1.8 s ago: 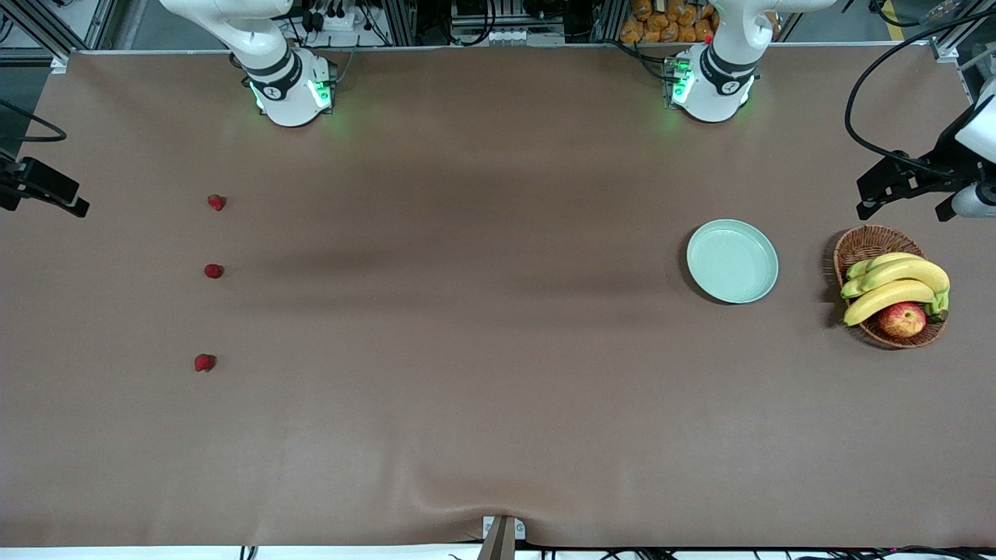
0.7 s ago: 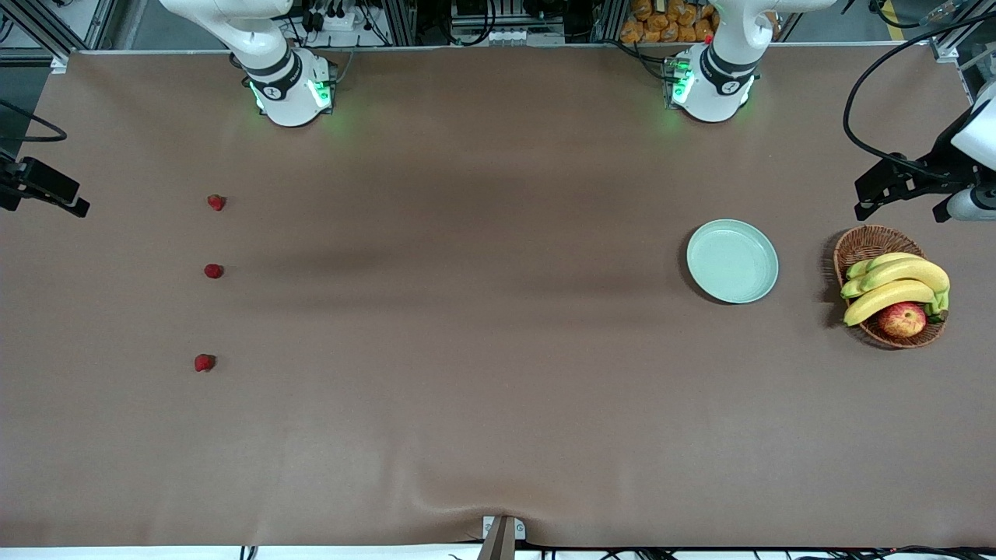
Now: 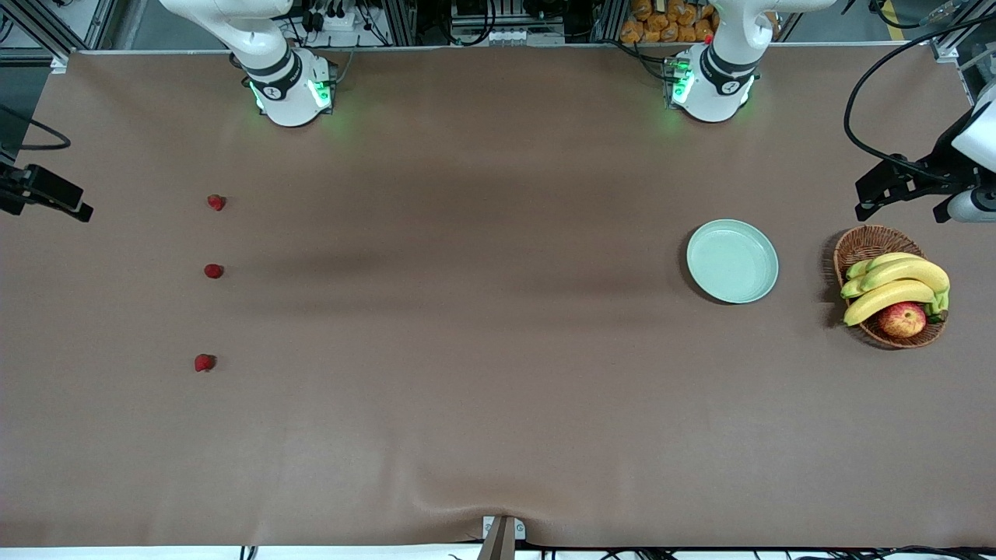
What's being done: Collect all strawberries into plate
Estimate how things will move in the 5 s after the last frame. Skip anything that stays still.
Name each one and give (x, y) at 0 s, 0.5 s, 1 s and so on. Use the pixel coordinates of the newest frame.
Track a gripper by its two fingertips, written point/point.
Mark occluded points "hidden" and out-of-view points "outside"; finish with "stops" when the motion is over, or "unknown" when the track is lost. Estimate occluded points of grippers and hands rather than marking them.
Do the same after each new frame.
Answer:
robot's right gripper: (26, 210)/(89, 216) (12, 229)/(71, 242) (67, 224)/(116, 238) (118, 209)/(157, 223) (180, 197)/(214, 208) (193, 199)/(227, 207) (196, 199)/(229, 205) (198, 197)/(228, 203) (211, 197)/(222, 199) (197, 202)/(208, 204) (190, 241)/(203, 241)

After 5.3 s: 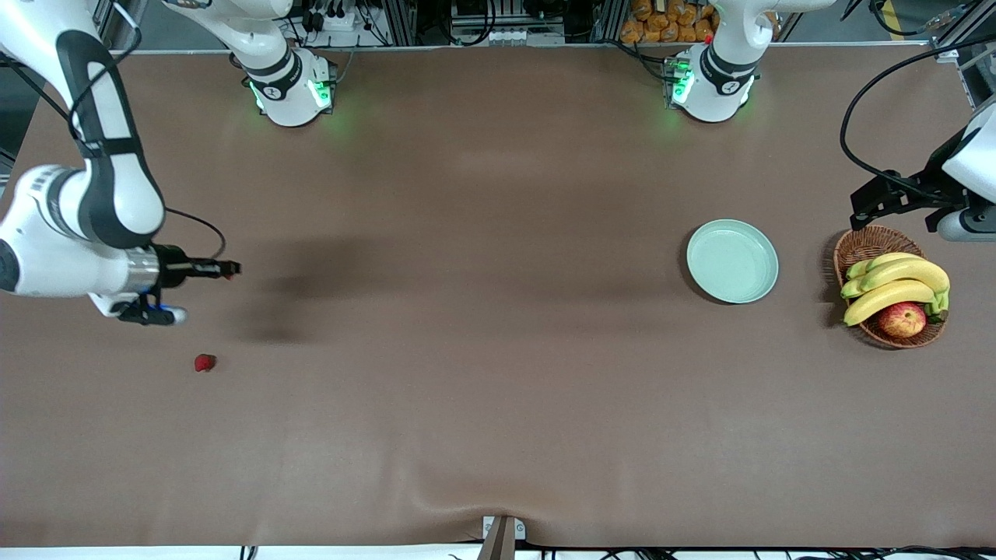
red strawberry: (229, 272) hidden hidden hidden (515, 303) (515, 303) (515, 302) (515, 302) hidden hidden hidden
robot's left gripper: (856, 226)/(925, 226) (841, 231)/(907, 233) (834, 236)/(898, 238) (794, 257)/(850, 261) (748, 293)/(800, 298) (680, 308)/(732, 315) (589, 318)/(637, 322) (520, 311)/(564, 315) (496, 301)/(537, 306) (496, 297)/(534, 302) (500, 296)/(529, 301)
robot's right gripper: (223, 266)/(236, 266) (328, 303)/(340, 308) (443, 307)/(453, 315) (500, 293)/(509, 301) (510, 293)/(524, 306) (419, 297)/(450, 325) (241, 302)/(280, 324) (174, 283)/(215, 296) (173, 264)/(211, 272) (183, 260)/(220, 268) (189, 264)/(225, 273)

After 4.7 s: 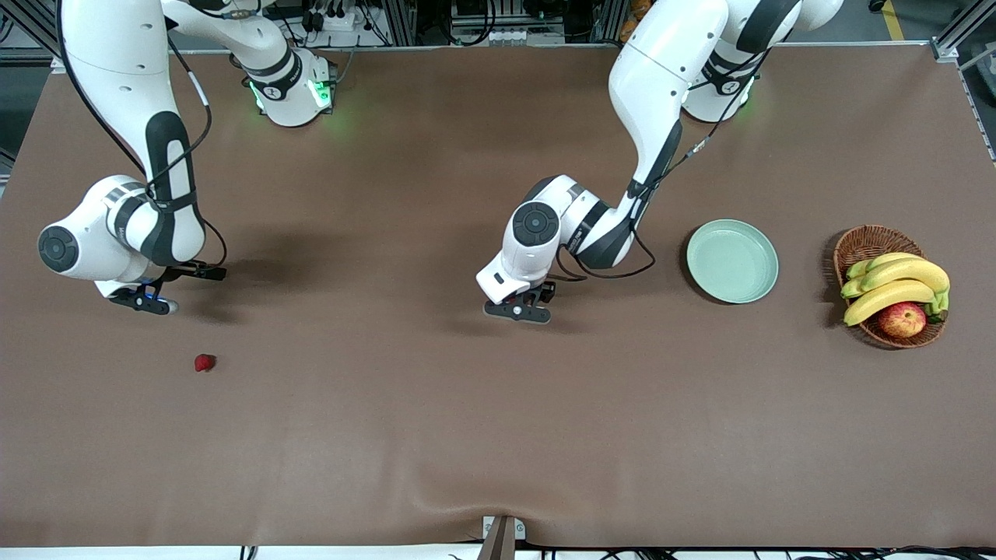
red strawberry: hidden hidden hidden hidden hidden (716, 300) (720, 286) (733, 278) hidden hidden hidden
robot's left gripper: (499, 297)/(530, 301) (503, 297)/(526, 301) (508, 300)/(522, 302) (524, 307)/(538, 309) (599, 319)/(615, 320) (685, 302)/(701, 304) (721, 283)/(736, 285) (731, 273)/(746, 275) (722, 273)/(746, 276) (702, 273)/(744, 280) (678, 290)/(725, 297)
robot's right gripper: (186, 263)/(222, 272) (194, 261)/(229, 270) (194, 262)/(229, 271) (209, 266)/(221, 270) (213, 278)/(225, 281) (283, 311)/(294, 317) (379, 335)/(388, 344) (457, 345)/(464, 354) (517, 332)/(524, 341) (523, 325)/(535, 338) (507, 331)/(529, 356)

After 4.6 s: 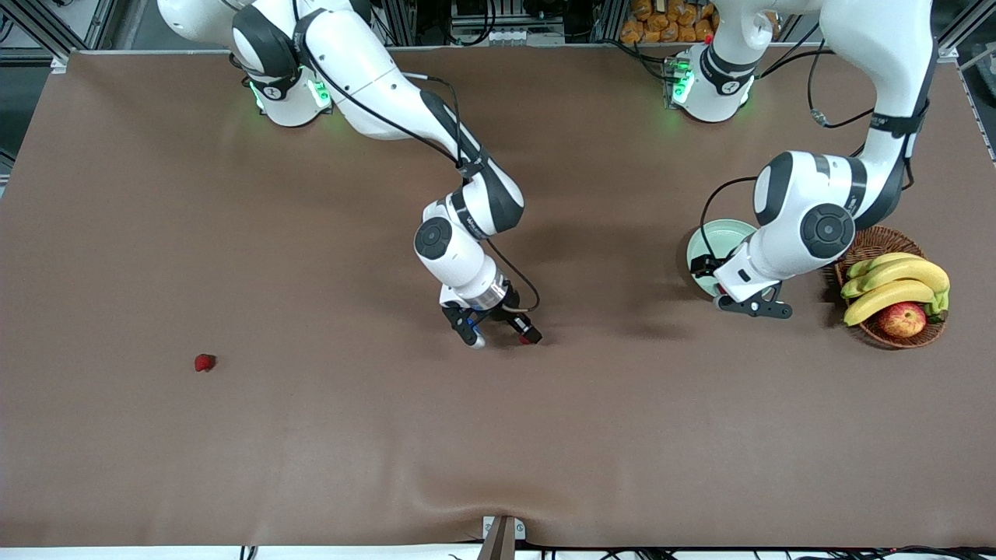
robot's left gripper: (699, 274)/(742, 280) (669, 294)/(716, 300) (606, 328)/(652, 334) (564, 350)/(608, 356) (521, 355)/(562, 362) (514, 351)/(545, 357) (521, 353)/(542, 357) (523, 353)/(536, 356) (541, 367)/(554, 368) (591, 362)/(604, 363) (639, 329)/(652, 330)
robot's right gripper: (523, 323)/(537, 339) (499, 336)/(522, 362) (388, 347)/(418, 375) (242, 350)/(277, 373) (155, 353)/(188, 372) (181, 354)/(214, 372) (183, 350)/(217, 366) (199, 354)/(210, 359) (217, 353)/(229, 358) (299, 367)/(309, 374) (379, 363)/(387, 372)

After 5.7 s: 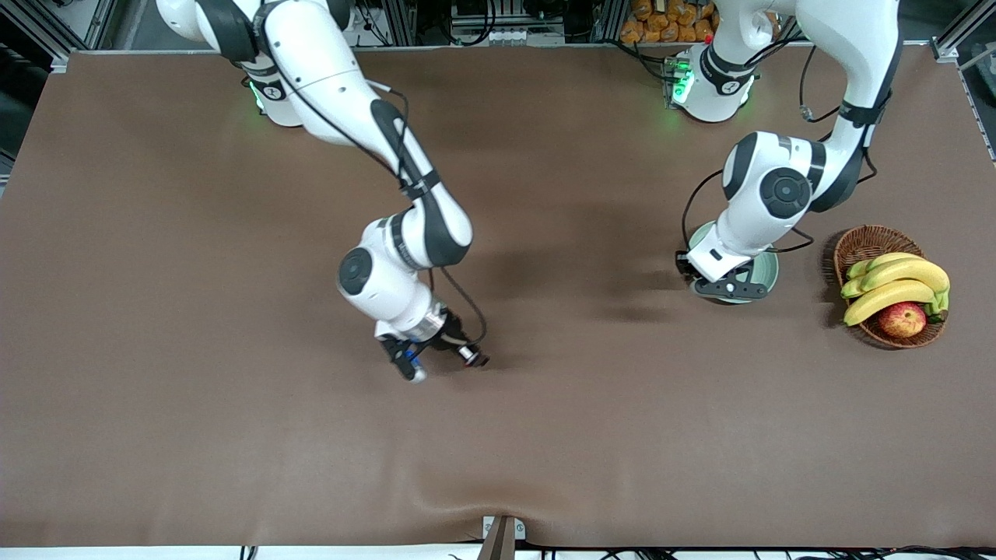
red strawberry: hidden (515, 338) (531, 352) hidden (531, 352) stops
robot's left gripper: (689, 277)/(702, 278) (709, 269)/(727, 272) (696, 276)/(738, 283) (669, 307)/(713, 317) (602, 329)/(645, 339) (525, 320)/(567, 328) (525, 329)/(566, 338) (514, 322)/(549, 329) (516, 335)/(546, 342) (515, 342)/(541, 348) (521, 351)/(539, 355)
robot's right gripper: (478, 352)/(486, 361) (521, 330)/(528, 338) (522, 326)/(541, 345) (476, 347)/(500, 374) (366, 333)/(400, 360) (273, 323)/(313, 343) (217, 323)/(258, 341) (165, 302)/(215, 313) (92, 265)/(145, 271) (69, 224)/(131, 227) (64, 208)/(127, 209)

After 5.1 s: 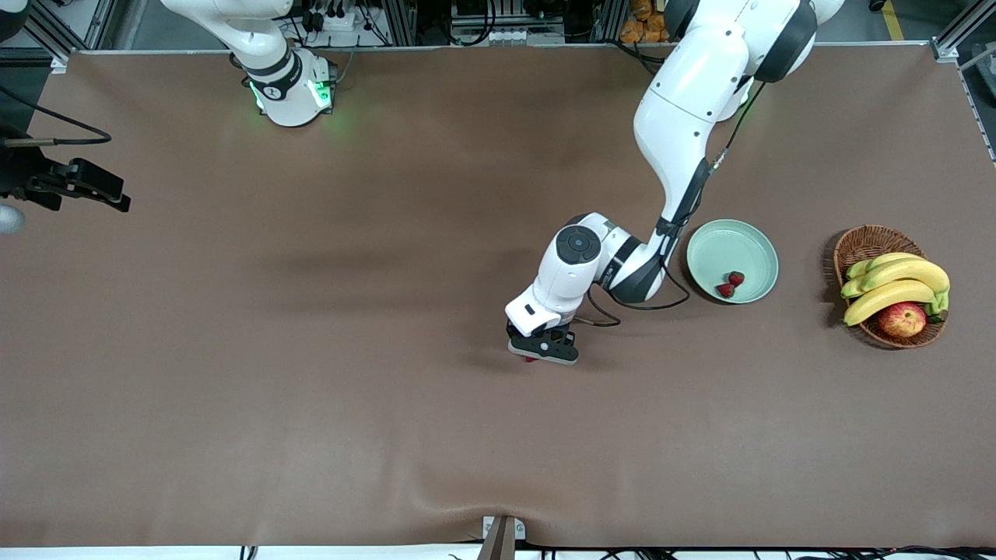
red strawberry: (531, 355) (534, 361) hidden hidden hidden hidden hidden hidden (736, 250) stops
robot's left gripper: (523, 352)/(538, 356) (526, 357)/(541, 360) (563, 340)/(578, 342) (616, 300)/(631, 301) (688, 282)/(704, 283) (696, 269)/(713, 270) (701, 273)/(740, 277) (715, 289)/(761, 292) (733, 303)/(784, 306) (758, 322)/(814, 325) (769, 308)/(828, 312)

